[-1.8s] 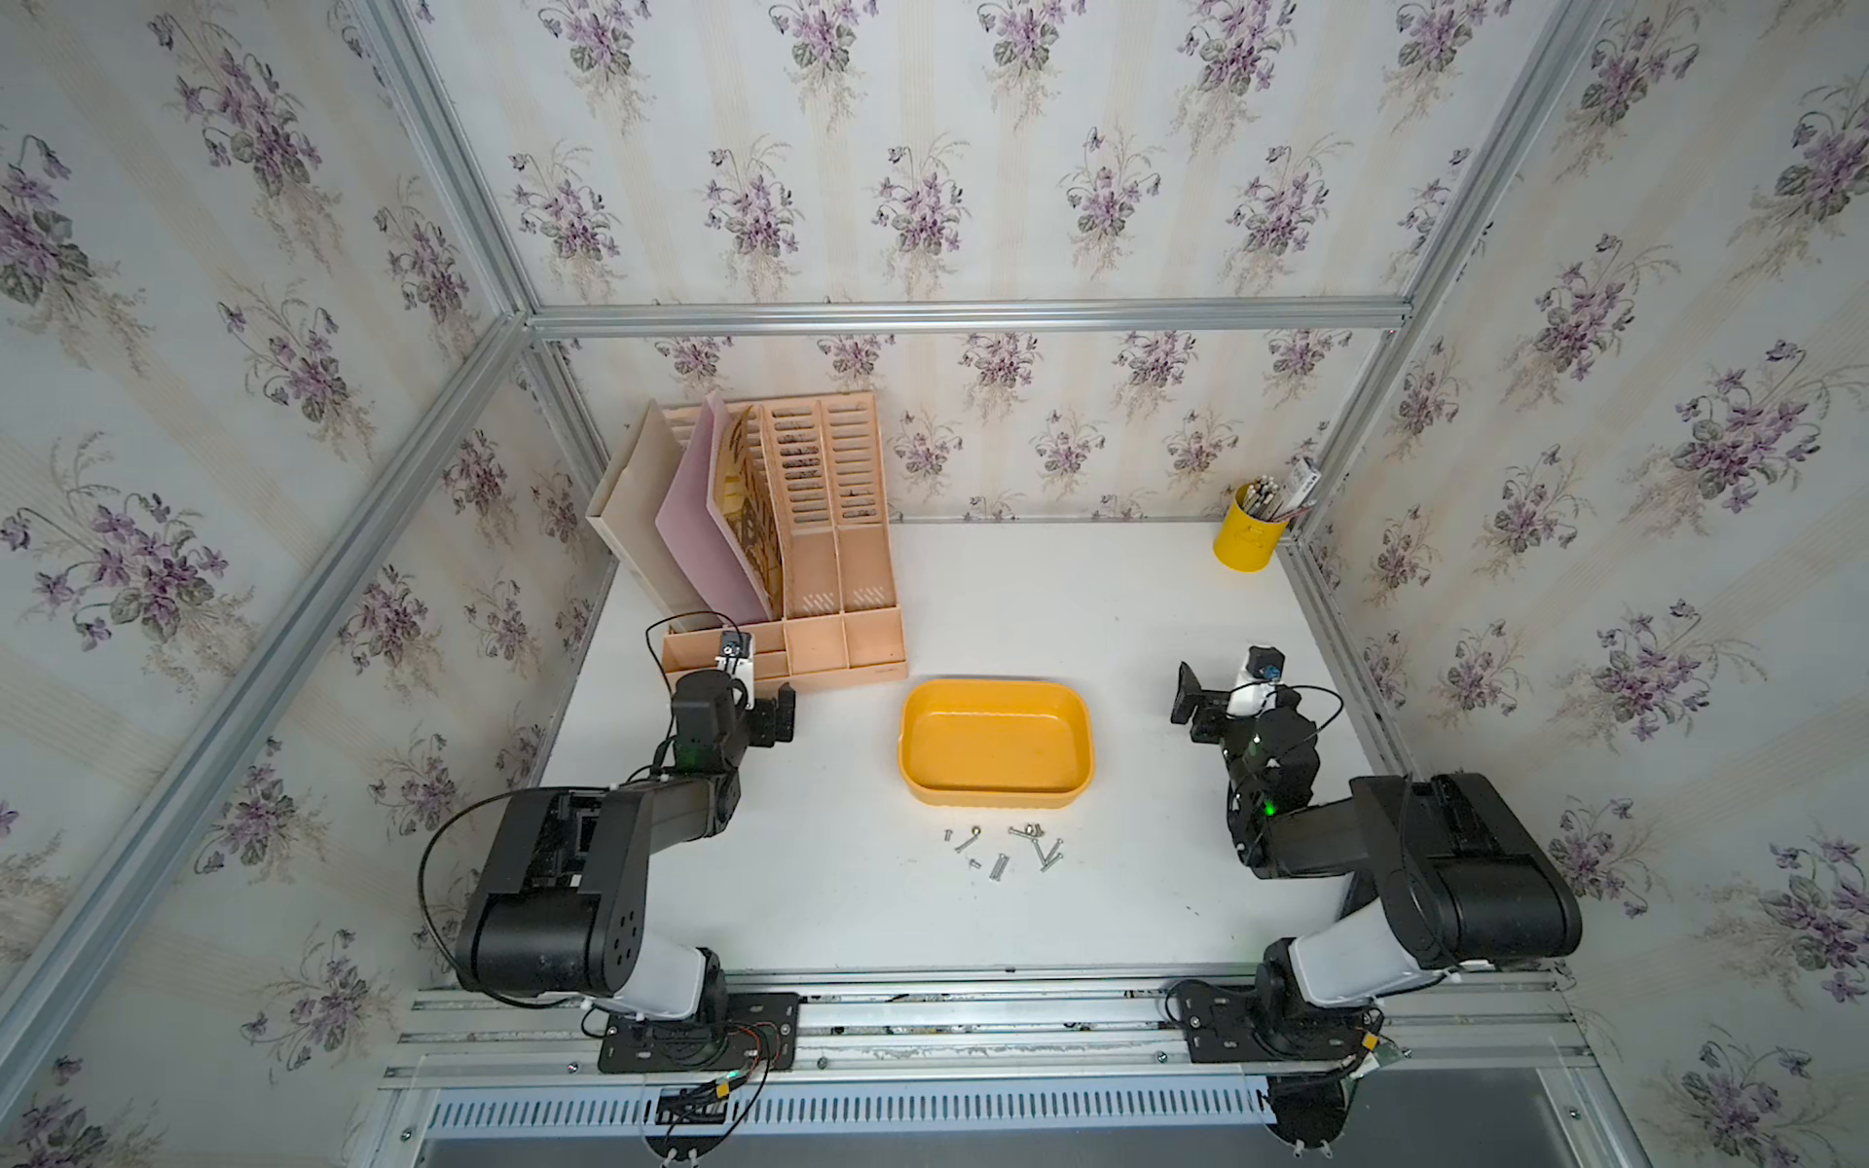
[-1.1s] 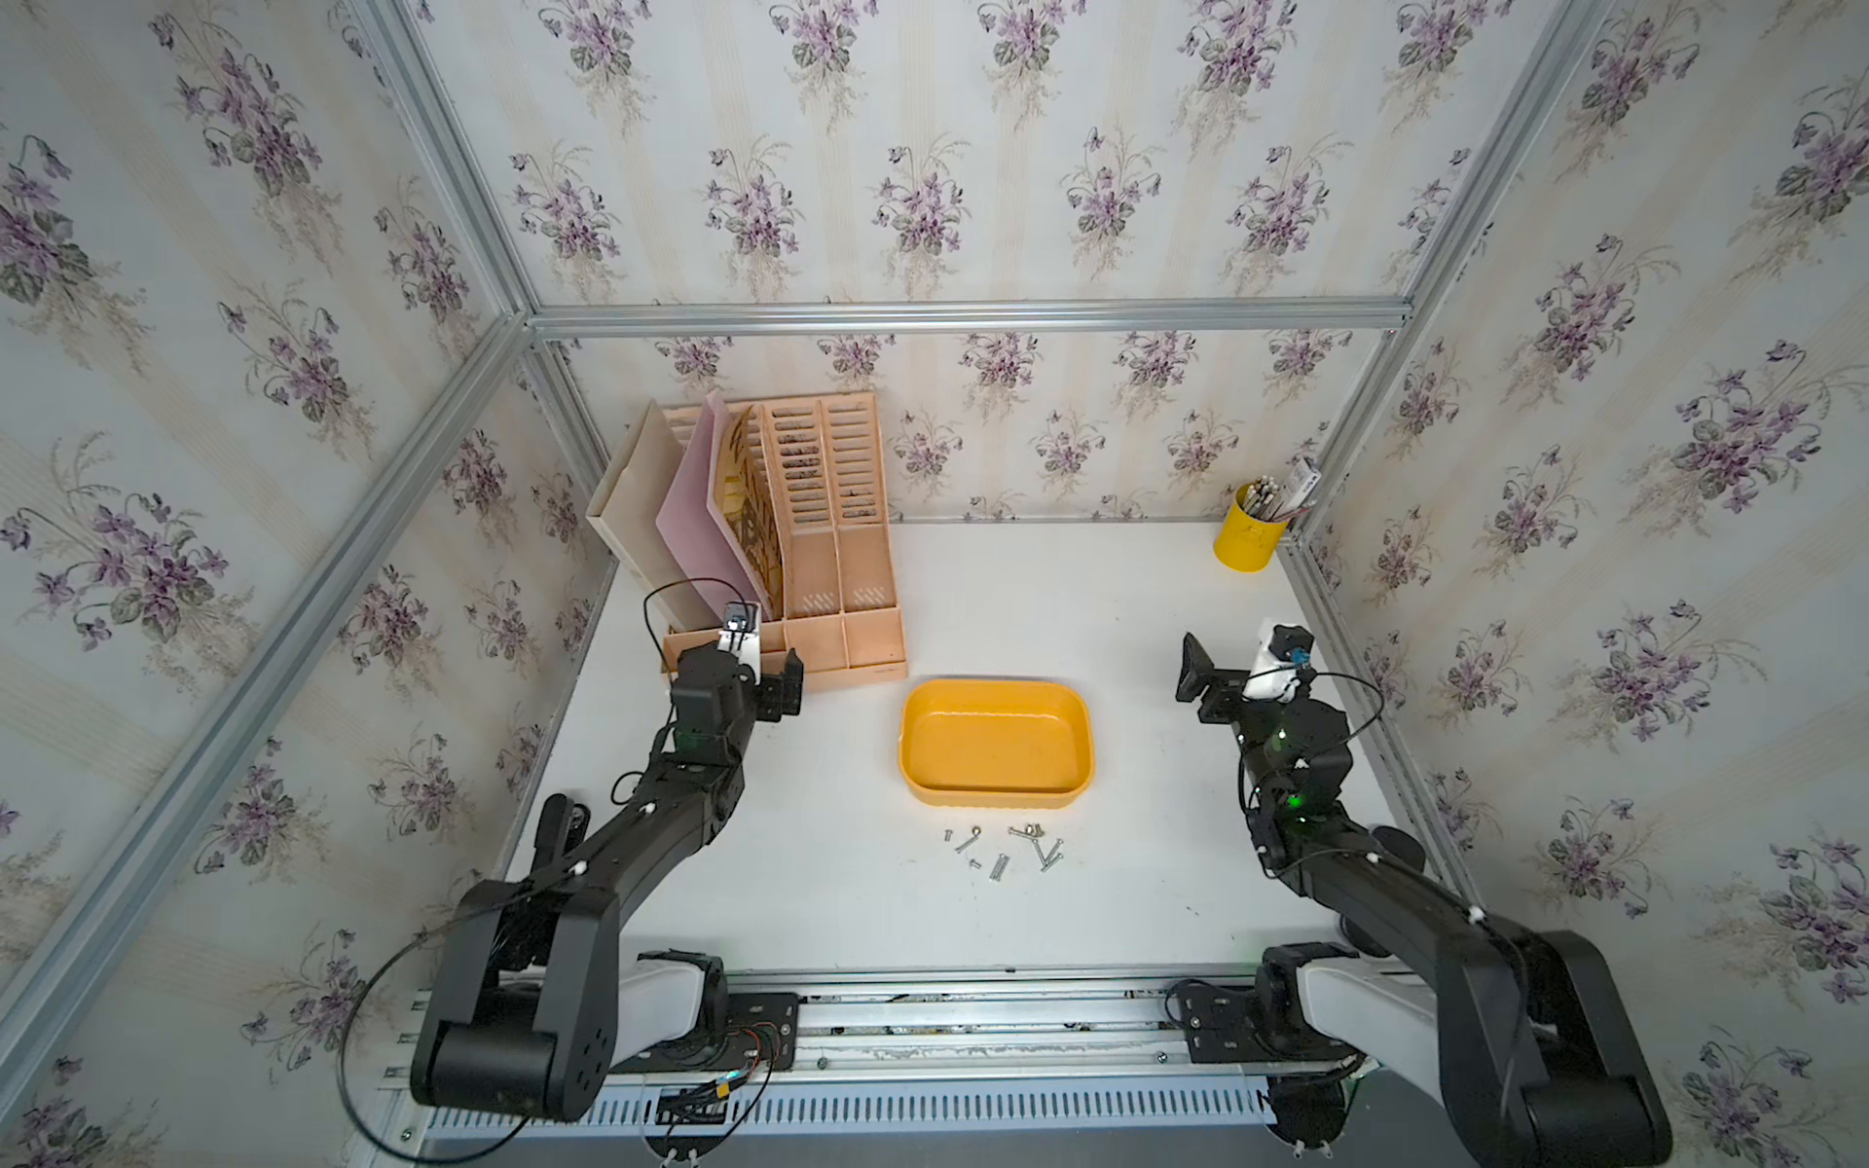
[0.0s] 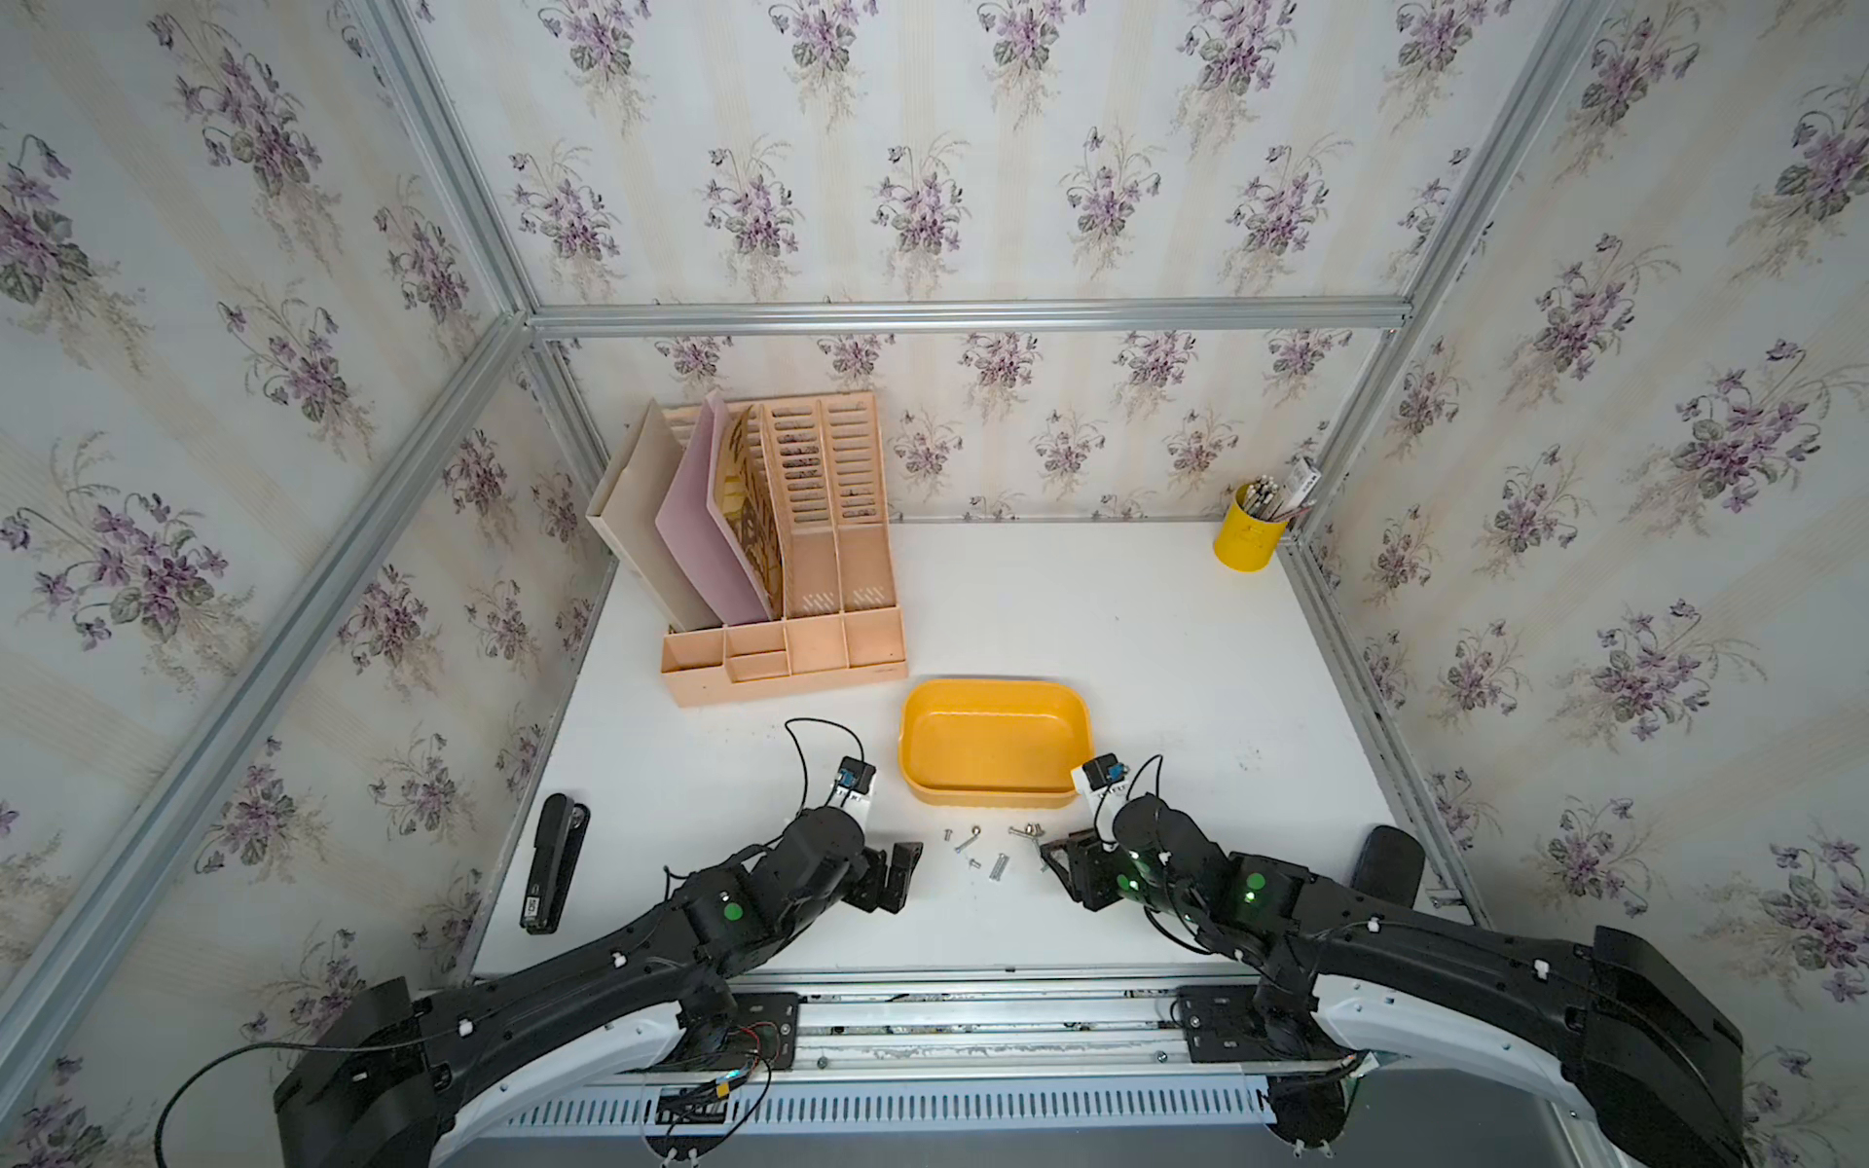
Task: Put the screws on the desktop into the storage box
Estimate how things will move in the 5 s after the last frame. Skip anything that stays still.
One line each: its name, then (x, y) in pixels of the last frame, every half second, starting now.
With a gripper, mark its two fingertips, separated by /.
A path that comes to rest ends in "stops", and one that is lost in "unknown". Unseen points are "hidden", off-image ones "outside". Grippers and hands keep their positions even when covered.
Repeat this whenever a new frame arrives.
robot's left gripper: (853, 822)/(918, 847) (875, 820)/(940, 846) (889, 818)/(953, 845) (890, 816)/(954, 843) (881, 812)/(946, 839) (900, 805)/(961, 835) (937, 821)/(986, 854) (960, 826)/(997, 852) (965, 834)/(994, 853) (971, 828)/(994, 843) (972, 823)/(991, 836)
robot's right gripper: (1043, 850)/(1071, 839) (1025, 831)/(1045, 822) (1024, 830)/(1040, 822) (1021, 825)/(1033, 820) (1026, 822)/(1029, 821) (1014, 790)/(1017, 788) (1019, 758)/(1022, 757) (1002, 745)/(1004, 744) stops

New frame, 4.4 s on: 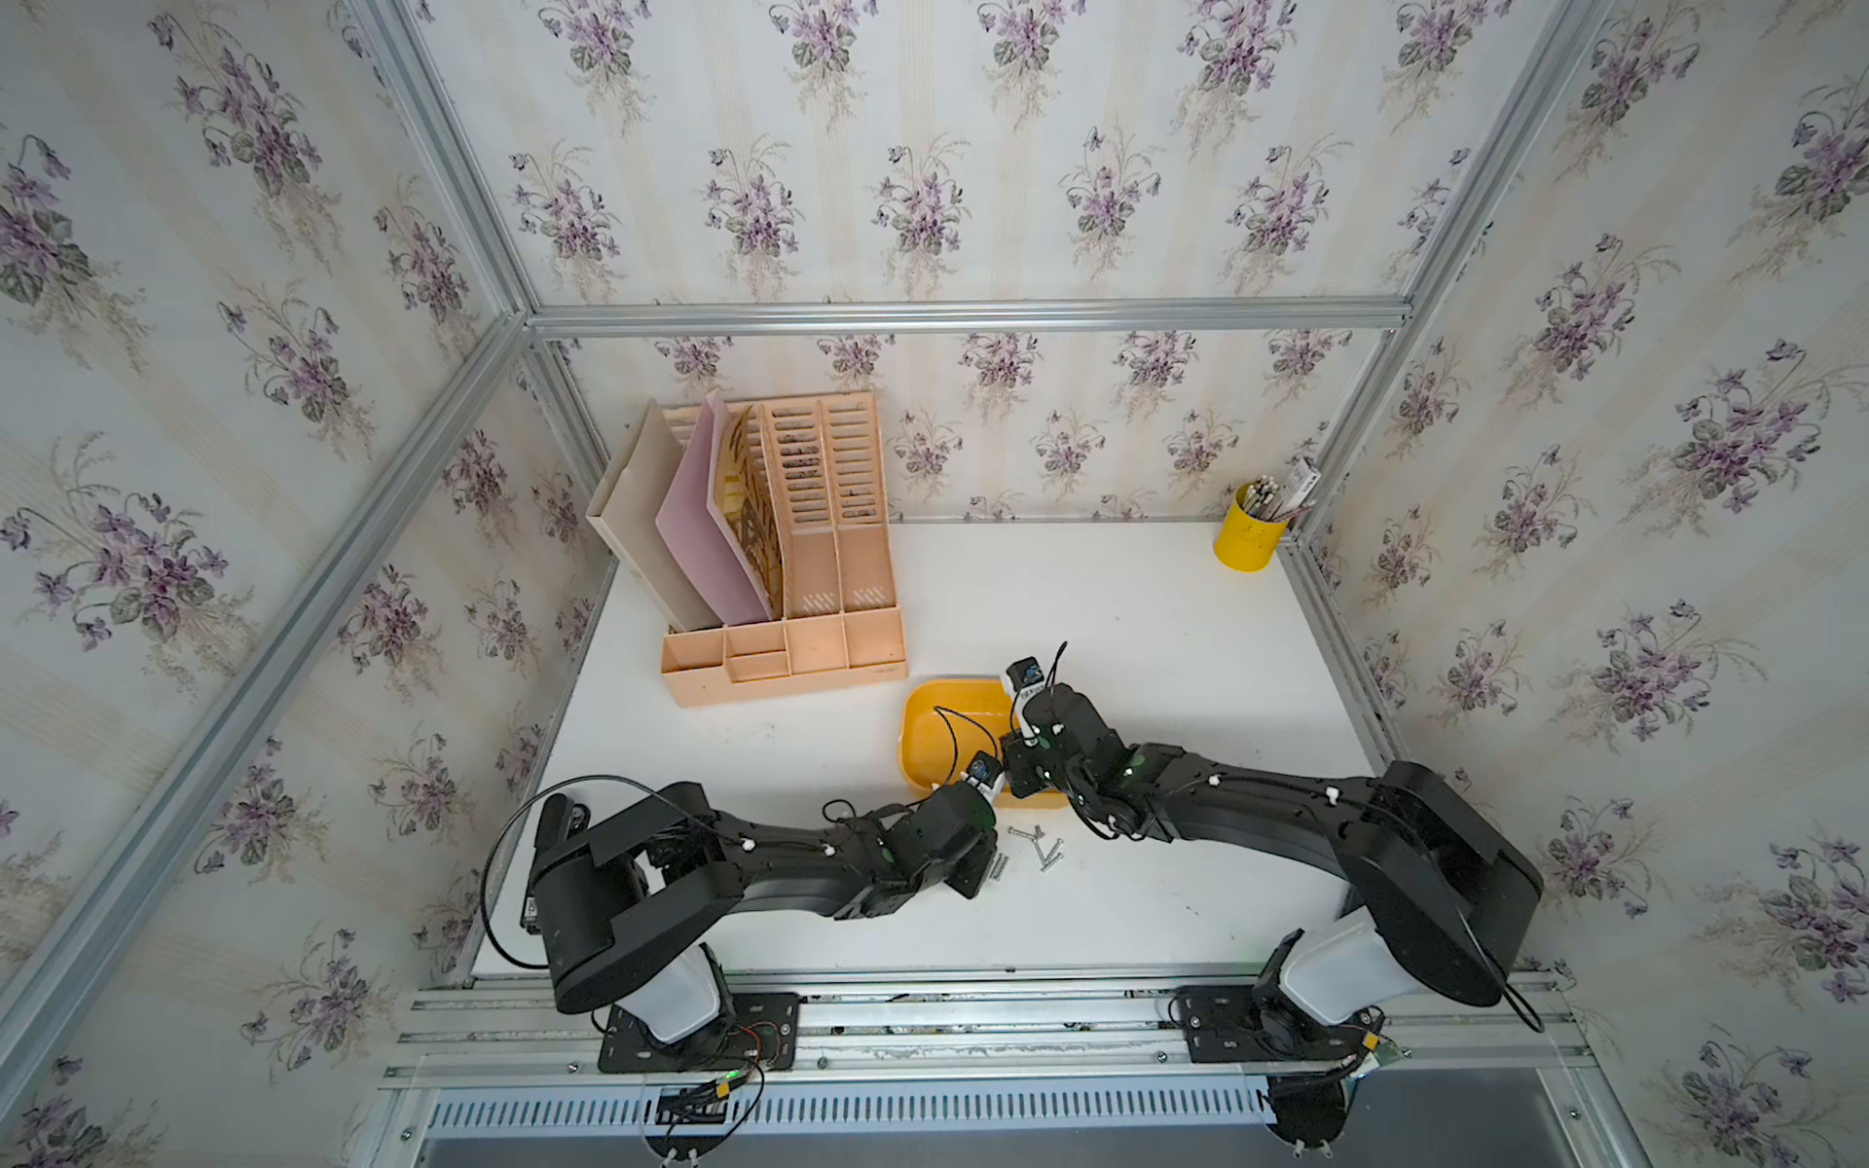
robot's left gripper: (970, 829)/(993, 844) (973, 823)/(992, 836) (978, 823)/(986, 829) (981, 824)/(984, 826) (1006, 765)/(1009, 767) (983, 739)/(987, 741) (973, 750)/(991, 760) (949, 729)/(987, 750) (900, 749)/(946, 770) (885, 763)/(933, 782) (883, 764)/(931, 783)
robot's right gripper: (1001, 741)/(1011, 737) (1005, 743)/(1014, 739) (1007, 739)/(1016, 736) (1009, 734)/(1018, 730) (1047, 728)/(1056, 725) (1048, 787)/(1055, 783) (1035, 855)/(1044, 849) (1019, 845)/(1036, 833) (1012, 840)/(1031, 827) stops

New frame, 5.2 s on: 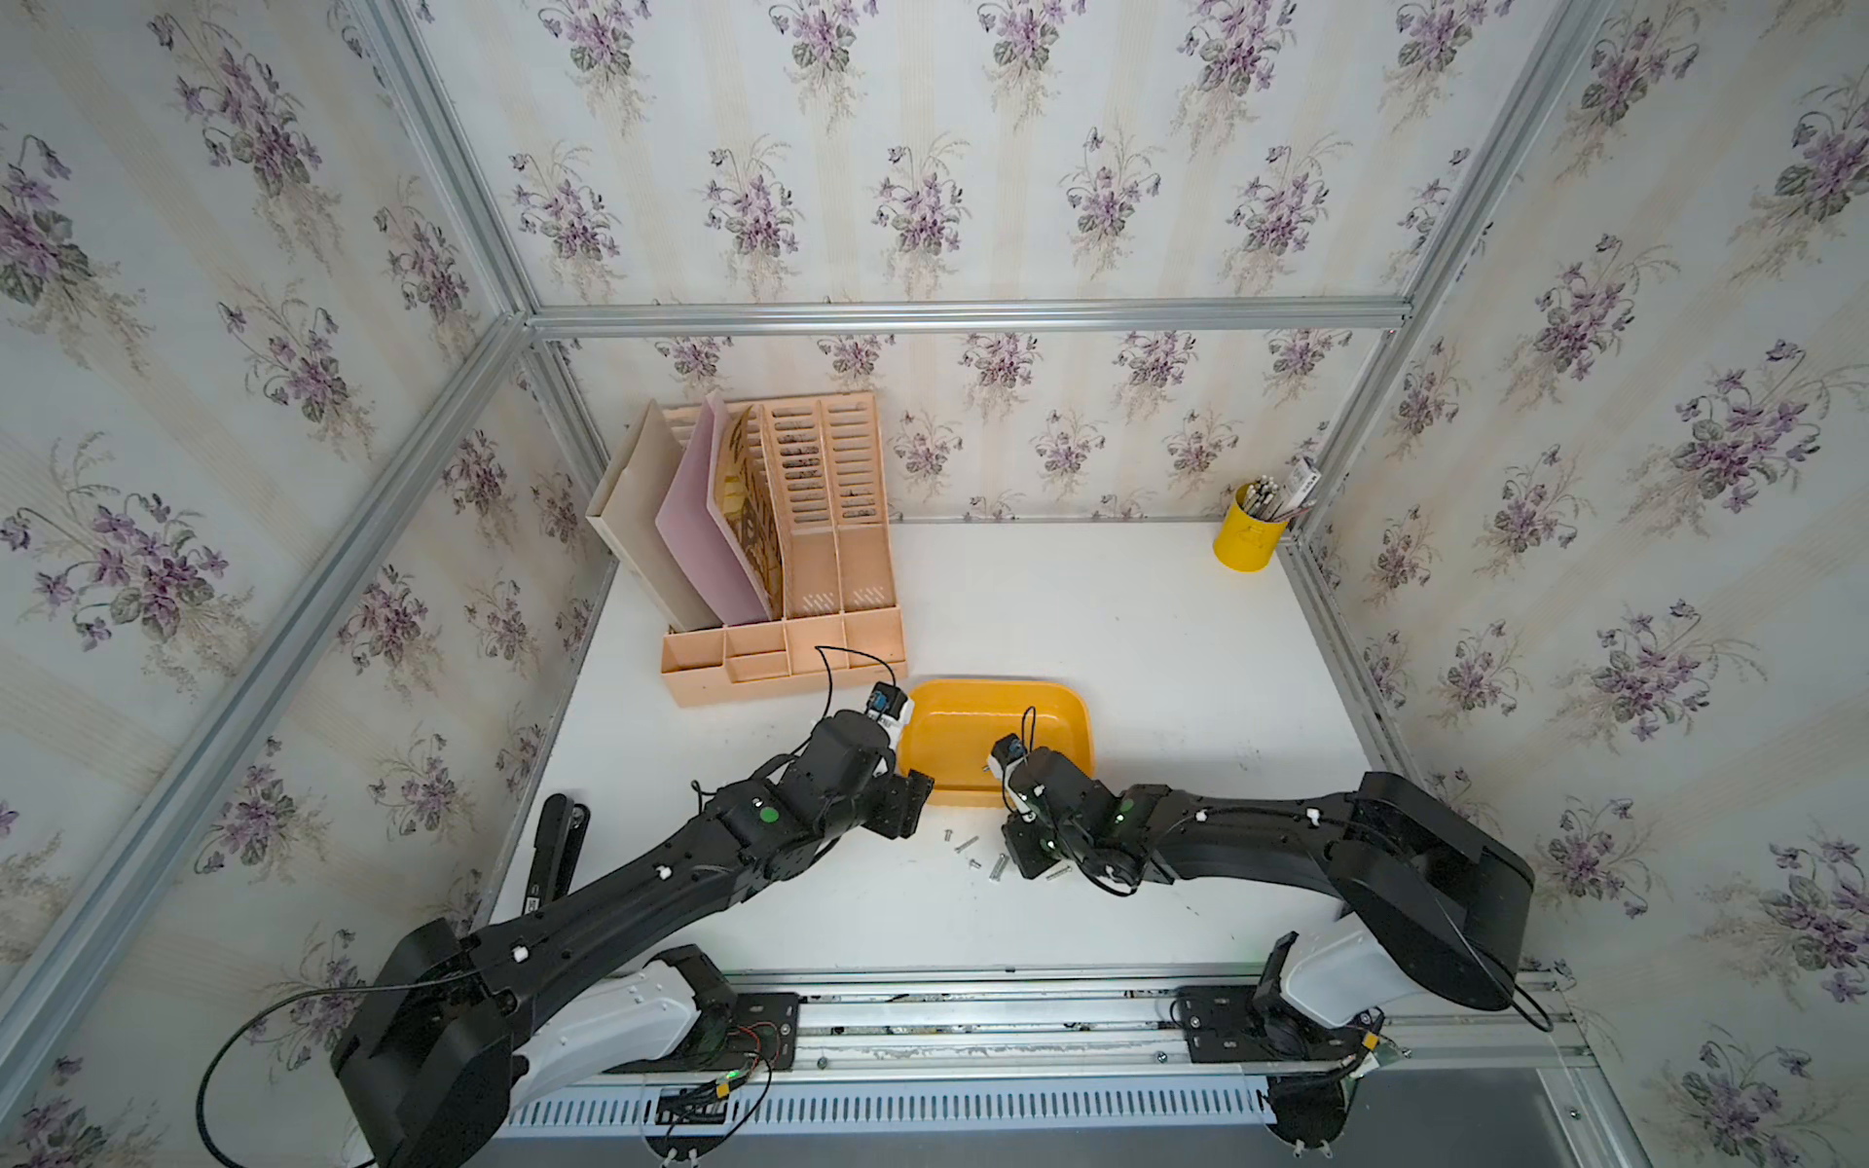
robot's left gripper: (882, 764)/(931, 783) (879, 768)/(927, 787) (884, 776)/(929, 795) (911, 813)/(945, 835) (940, 824)/(964, 846) (952, 829)/(972, 848) (962, 838)/(978, 854) stops
robot's right gripper: (1007, 835)/(1014, 830) (1014, 837)/(1015, 836) (986, 798)/(988, 796) (989, 744)/(991, 743) (989, 749)/(998, 745) (998, 726)/(1009, 722) (1019, 718)/(1030, 713) (1032, 719)/(1043, 715) (1041, 723)/(1052, 719) stops

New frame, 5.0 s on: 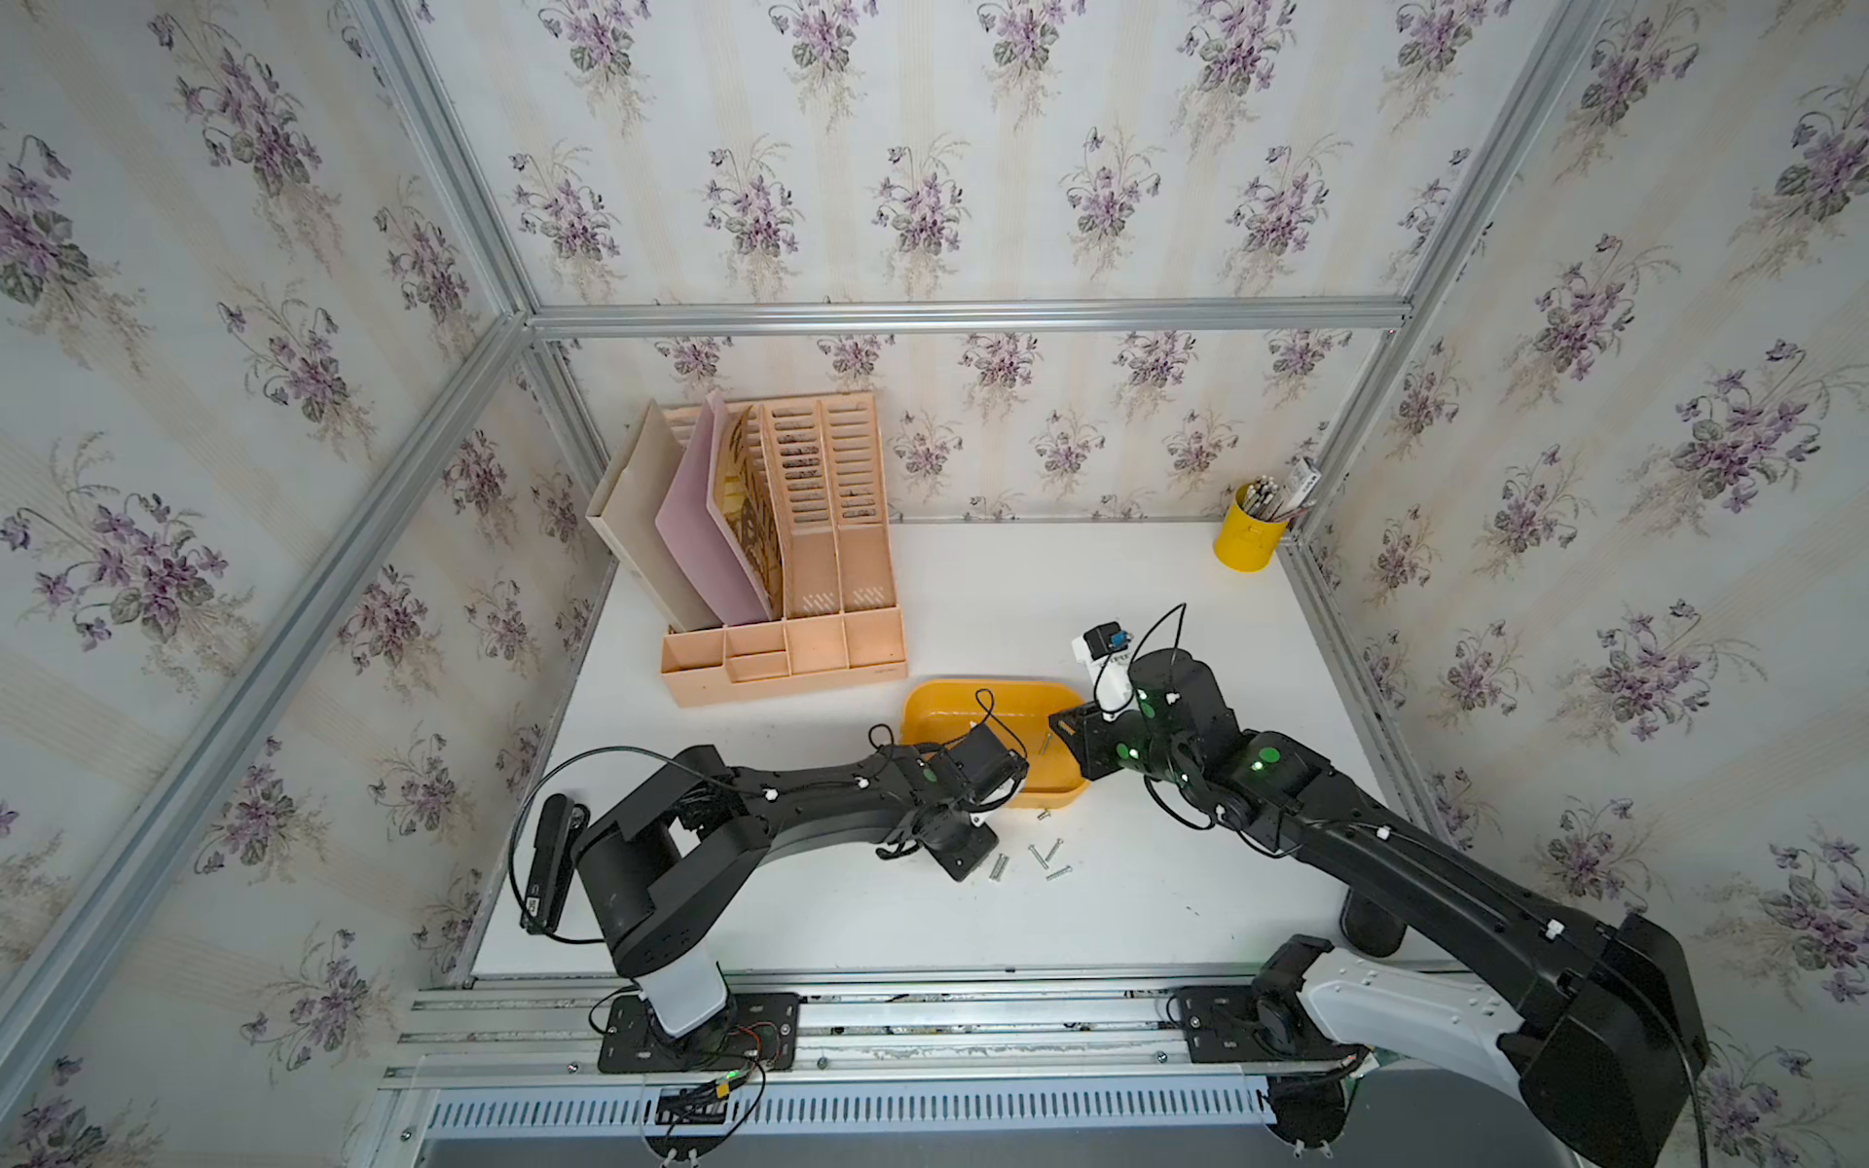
robot's left gripper: (966, 846)/(967, 848) (984, 830)/(985, 831) (991, 752)/(992, 752) (983, 754)/(990, 760) (969, 736)/(988, 751) (933, 753)/(957, 771) (915, 760)/(941, 777) (912, 761)/(938, 779) (906, 762)/(934, 780) (909, 764)/(937, 782) (914, 790)/(941, 807)
robot's right gripper: (1050, 720)/(1063, 715) (1053, 718)/(1066, 713) (1068, 773)/(1078, 770) (1041, 858)/(1052, 852) (1039, 862)/(1053, 855) (1032, 859)/(1047, 851) (1030, 858)/(1042, 851) (1024, 857)/(1036, 850) (1025, 863)/(1040, 854) (1028, 858)/(1031, 857) (1000, 777)/(1002, 776)

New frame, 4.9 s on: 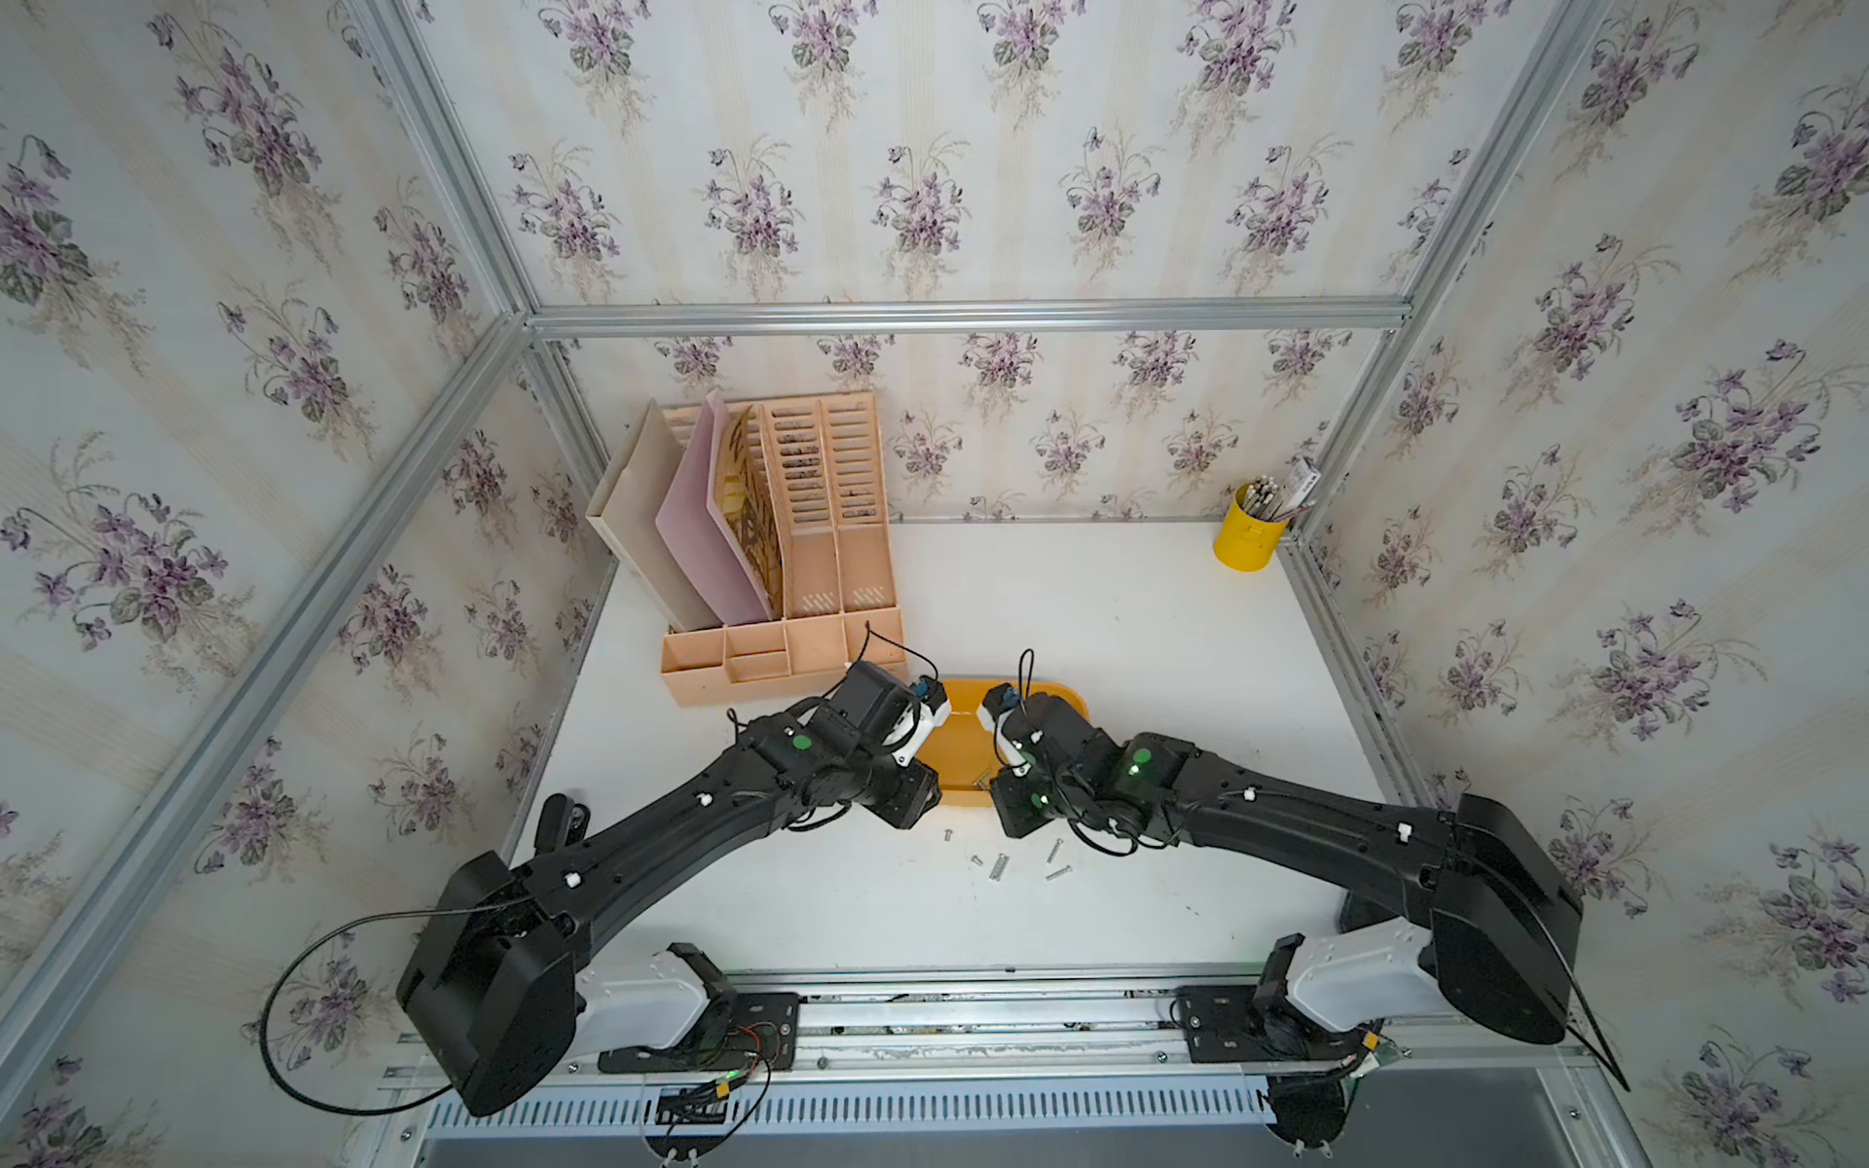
robot's left gripper: (912, 783)/(939, 799) (960, 849)/(986, 869) (983, 861)/(1001, 876) (998, 855)/(1011, 867) (987, 862)/(997, 872) (994, 855)/(1002, 862) (995, 864)/(1004, 873) (998, 867)/(999, 868) (1019, 804)/(1020, 805) (991, 751)/(992, 752) (979, 759)/(989, 767)
robot's right gripper: (995, 792)/(997, 790) (1009, 754)/(1015, 752) (1012, 750)/(1022, 746) (1043, 738)/(1054, 734) (1034, 742)/(1045, 738) (1038, 738)/(1050, 734) (1040, 732)/(1054, 728) (1050, 724)/(1065, 720) (1073, 702)/(1088, 698) (1081, 792)/(1096, 787) (1037, 870)/(1051, 865)

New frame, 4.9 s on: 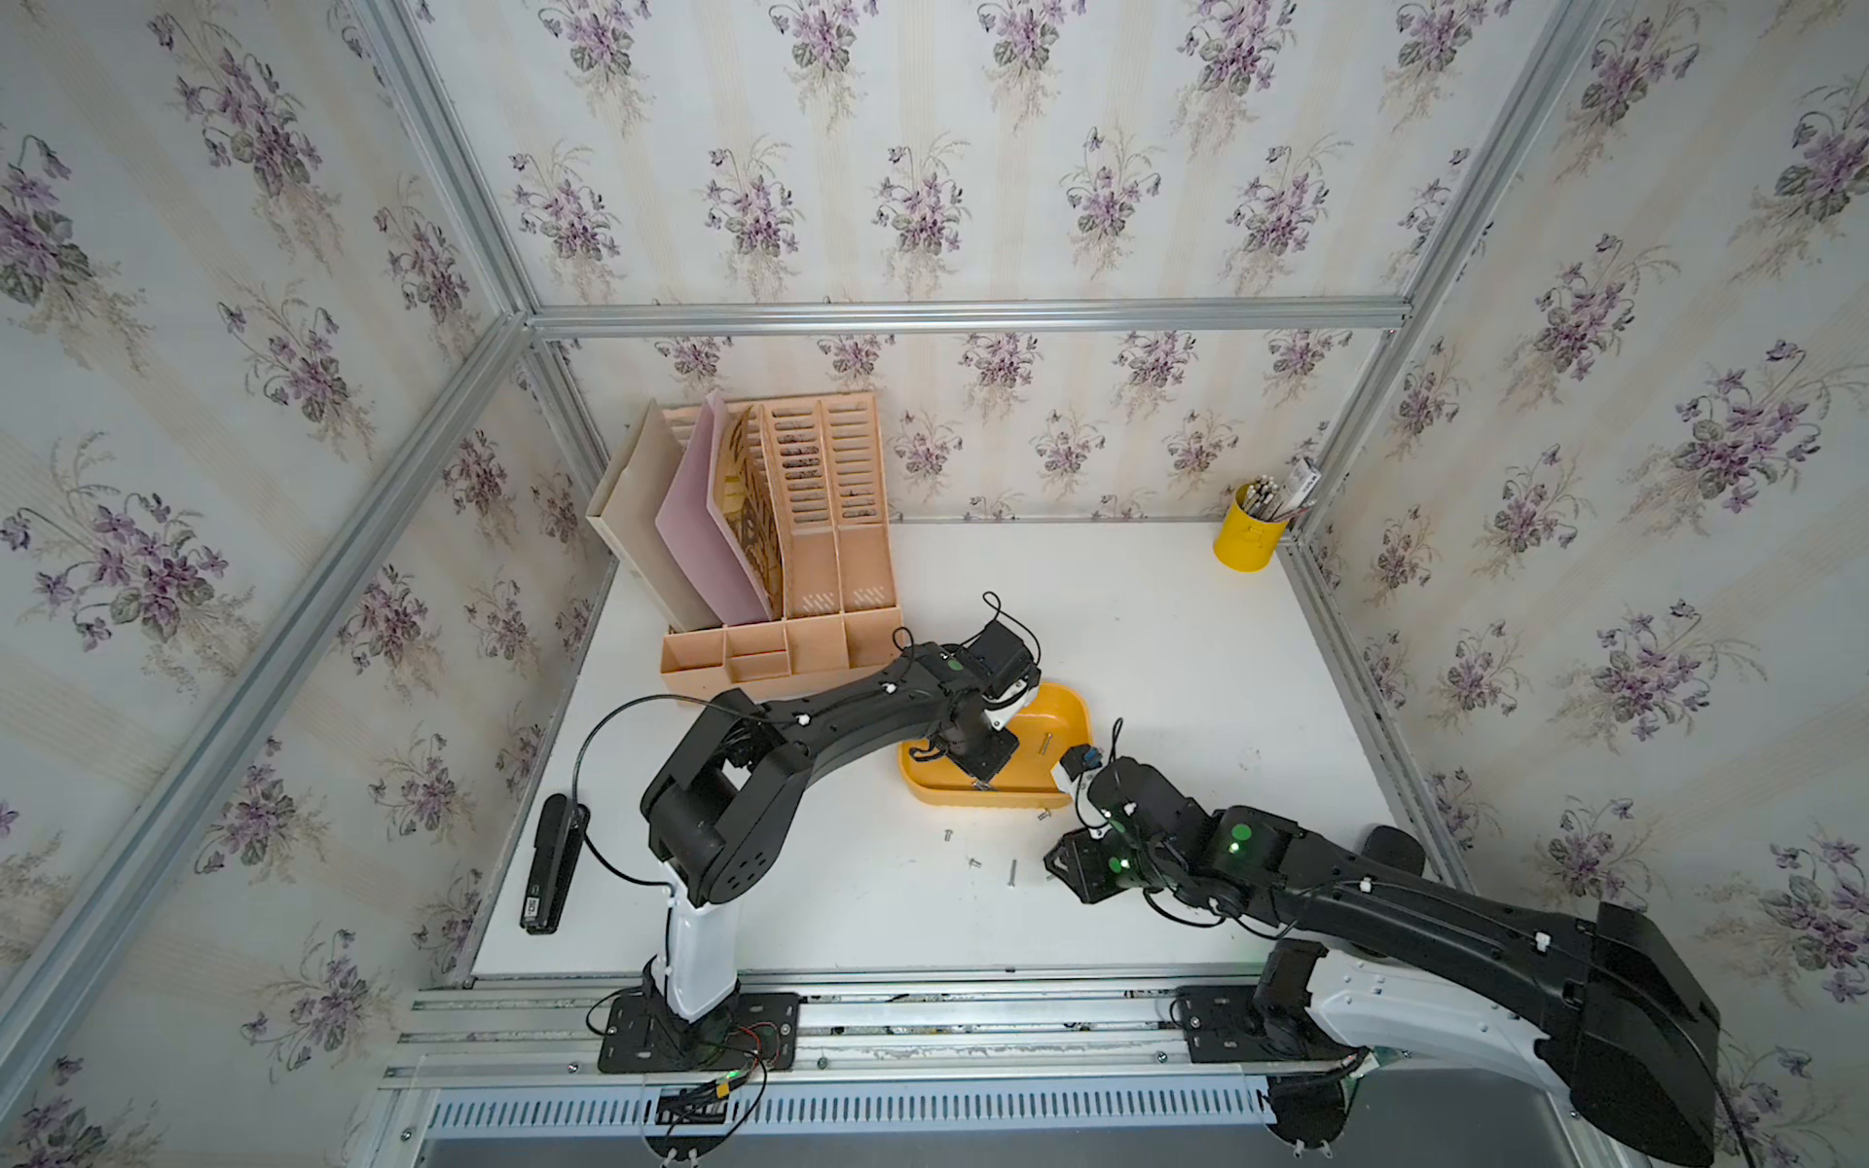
silver screw: (1013, 870) hidden hidden hidden hidden hidden hidden hidden hidden (1016, 753) (1016, 753)
robot's left gripper: (984, 759)/(988, 762) (968, 738)/(984, 750) (933, 744)/(953, 758) (924, 755)/(947, 770) (914, 765)/(939, 780) (912, 764)/(938, 780) (905, 779)/(931, 794) (931, 820)/(956, 837) (1016, 866)/(1040, 893) (1048, 869)/(1066, 900) (1050, 882)/(1063, 907)
robot's right gripper: (1045, 864)/(1060, 859) (1012, 873)/(1029, 867) (1006, 873)/(1026, 867) (1008, 875)/(1025, 869) (1006, 870)/(1015, 867) (1008, 874)/(1015, 871) (994, 842)/(996, 841) (1011, 736)/(1013, 735) (1010, 736)/(1023, 733) (1080, 664)/(1097, 663) (1093, 678)/(1110, 677)

